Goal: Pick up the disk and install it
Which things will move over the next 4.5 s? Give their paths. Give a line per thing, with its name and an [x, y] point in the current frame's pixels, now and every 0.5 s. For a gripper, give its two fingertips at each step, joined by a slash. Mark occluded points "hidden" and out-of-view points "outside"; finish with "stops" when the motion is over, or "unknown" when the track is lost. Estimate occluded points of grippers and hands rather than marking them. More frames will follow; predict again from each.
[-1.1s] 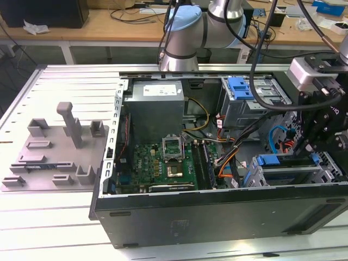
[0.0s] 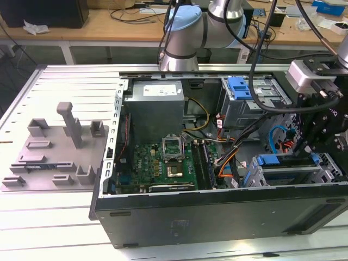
gripper: [299, 152]/[300, 155] [298, 153]/[300, 155] [298, 153]/[300, 156] [297, 149]/[302, 158] [302, 142]/[307, 151] [306, 136]/[312, 145] [307, 133]/[313, 142] stops

